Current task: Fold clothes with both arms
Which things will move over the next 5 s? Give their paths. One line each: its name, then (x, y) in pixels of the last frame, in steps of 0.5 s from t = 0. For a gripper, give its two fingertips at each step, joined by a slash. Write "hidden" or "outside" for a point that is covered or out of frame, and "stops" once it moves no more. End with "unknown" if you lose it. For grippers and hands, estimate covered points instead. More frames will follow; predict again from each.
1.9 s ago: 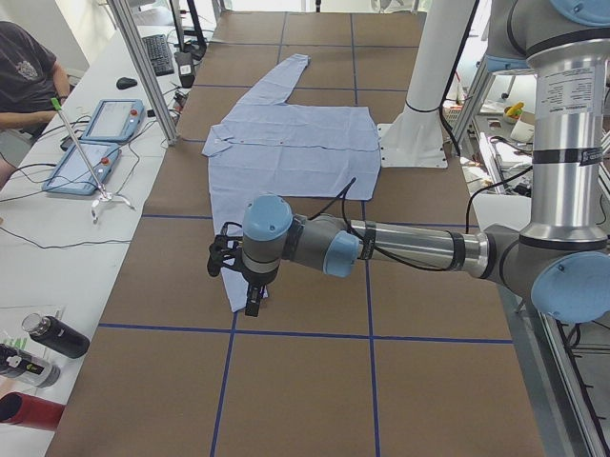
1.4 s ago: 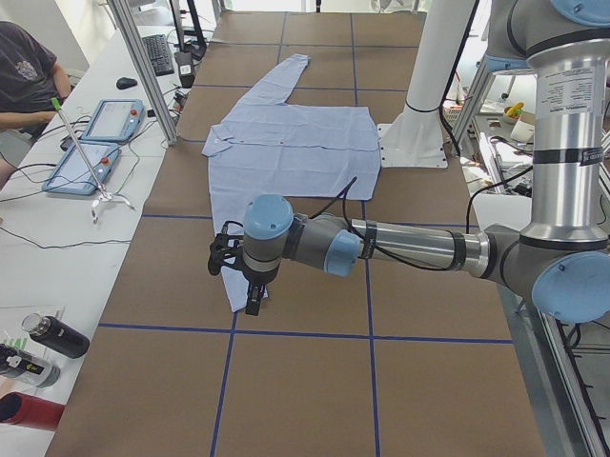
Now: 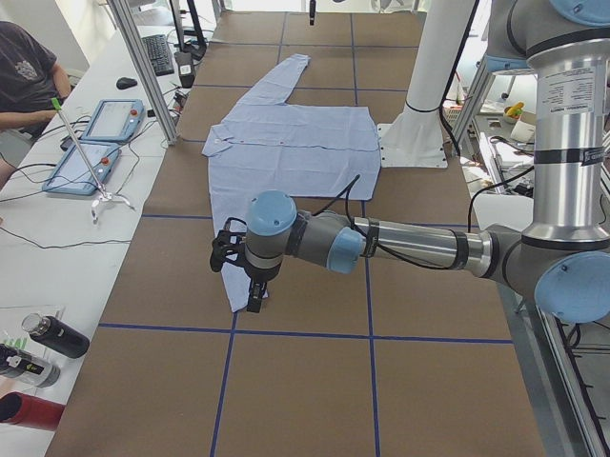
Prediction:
robot's right gripper: (313, 25)/(313, 20) (302, 39)/(306, 32) (298, 51)/(305, 45) (300, 57)/(309, 51) (301, 59)/(310, 54) (305, 58)/(312, 54) (305, 59)/(312, 55) (306, 59)/(310, 57) (305, 59)/(305, 59) (291, 62)/(291, 62) (274, 85)/(274, 85)

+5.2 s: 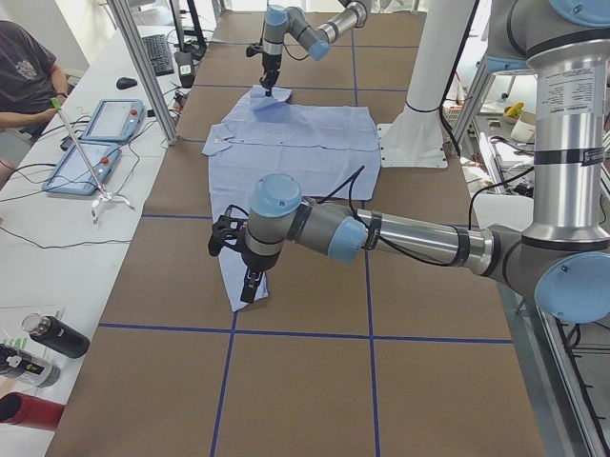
robot's left gripper: (247, 299)/(257, 267) (252, 297)/(262, 265) (252, 295)/(262, 264) (252, 295)/(262, 263) (253, 294)/(263, 262) (255, 290)/(266, 260) (248, 287)/(260, 259) (242, 300)/(251, 272) (248, 303)/(252, 276) (257, 304)/(259, 283) (260, 304)/(260, 292)
robot's right gripper: (268, 96)/(268, 96) (262, 115)/(262, 115) (262, 126)/(262, 126) (262, 131)/(262, 131) (261, 135)/(261, 135) (262, 139)/(263, 138) (258, 142)/(267, 135) (256, 139)/(266, 132) (254, 124)/(265, 117) (256, 116)/(267, 109) (256, 115)/(267, 109)

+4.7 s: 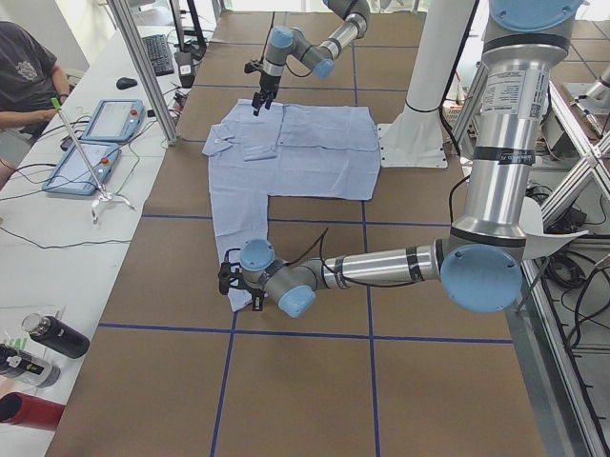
light blue long-sleeved shirt: (282, 169) (282, 169) (283, 165) (285, 160) (288, 156) (292, 151) stops
robot's left gripper: (258, 305)/(259, 287) (261, 300)/(261, 295) (262, 274)/(262, 273) (238, 195)/(238, 195) (259, 131)/(259, 131) (282, 105)/(282, 105) (277, 103)/(277, 103) (274, 98)/(274, 98) (284, 96)/(283, 93) (289, 94)/(286, 78) (297, 104)/(298, 86)
robot's right gripper: (256, 115)/(267, 109) (256, 115)/(267, 108) (257, 111)/(267, 105) (265, 85)/(274, 79) (276, 66)/(283, 59) (284, 57)/(291, 50) (284, 57)/(291, 49) (285, 56)/(292, 49) (285, 56)/(292, 48) (285, 55)/(293, 47) (294, 60)/(304, 55)

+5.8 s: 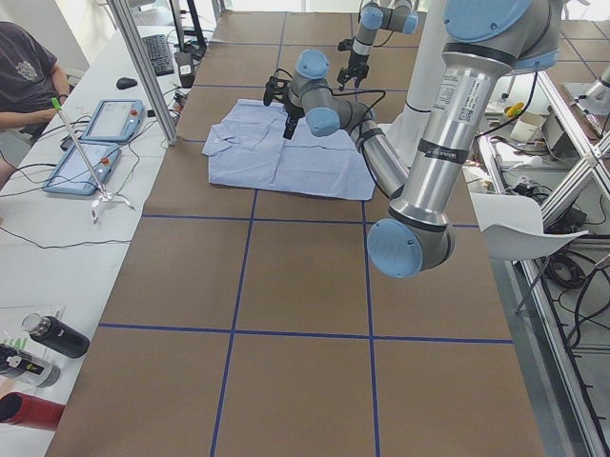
robot's left gripper: (286, 137)/(292, 118) (289, 143)/(294, 124) (290, 142)/(295, 123) (290, 142)/(295, 123) (291, 145)/(295, 125) (309, 158)/(309, 139) (357, 170)/(352, 154) (376, 187)/(369, 175) (376, 192)/(369, 181) stops
robot's right gripper: (341, 90)/(355, 87) (353, 101)/(367, 98) (359, 109)/(373, 106) (362, 110)/(371, 108) (367, 107)/(367, 107) (367, 99)/(367, 99) stops

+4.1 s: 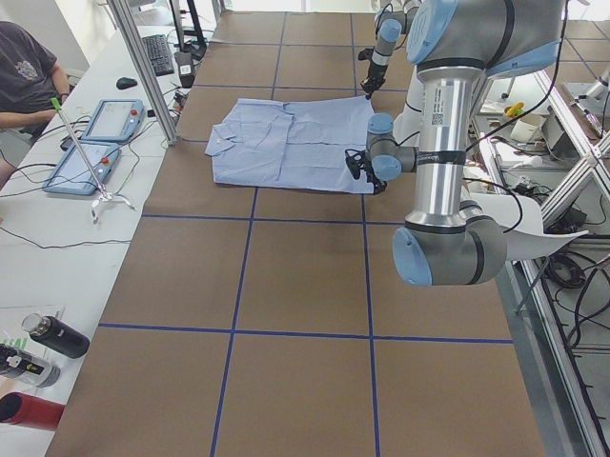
light blue long-sleeved shirt: (296, 145) (296, 145) (296, 145) (296, 145) (296, 145) (296, 144) (296, 144) (289, 143) (278, 143) (265, 142) (262, 142)
robot's left gripper: (375, 193)/(369, 182) (374, 194)/(369, 185) (374, 194)/(370, 186) (374, 193)/(370, 186) (374, 193)/(370, 186) (374, 193)/(370, 187) (372, 189)/(372, 188) (367, 166)/(367, 165) (322, 144)/(322, 143) (278, 145)/(278, 145) (246, 155)/(246, 155)
robot's right gripper: (368, 98)/(368, 98) (368, 98)/(368, 98) (368, 98)/(368, 98) (368, 97)/(368, 97) (368, 97)/(368, 97) (368, 97)/(368, 97) (368, 97)/(368, 97) (361, 91)/(361, 91) (336, 81)/(336, 81) (292, 77)/(293, 77) (262, 80)/(263, 80)

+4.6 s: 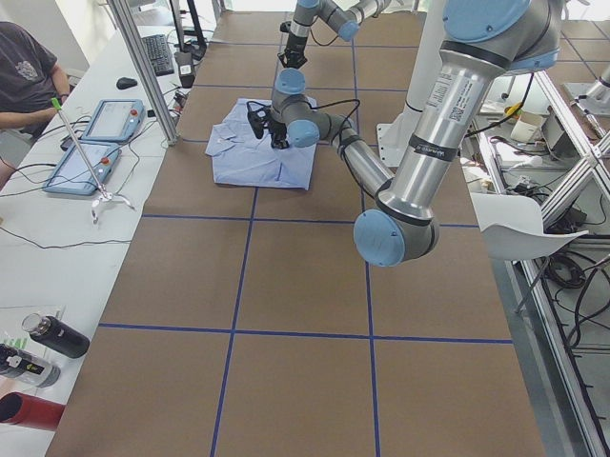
robot's left gripper: (274, 146)/(274, 146) (243, 157)/(243, 156) (228, 164)/(228, 163) (223, 170)/(223, 170) (219, 174)/(219, 174) (218, 178)/(217, 176) (218, 177)/(214, 168) (222, 168)/(218, 157) (225, 168)/(221, 158) (226, 173)/(222, 162) (226, 175)/(223, 165)
robot's right gripper: (288, 77)/(289, 77) (259, 80)/(260, 80) (242, 89)/(242, 89) (240, 94)/(240, 94) (239, 99)/(240, 99) (231, 95)/(241, 94) (246, 87)/(261, 85) (277, 86)/(292, 85) (291, 95)/(305, 94) (293, 100)/(305, 98) (290, 104)/(302, 102)

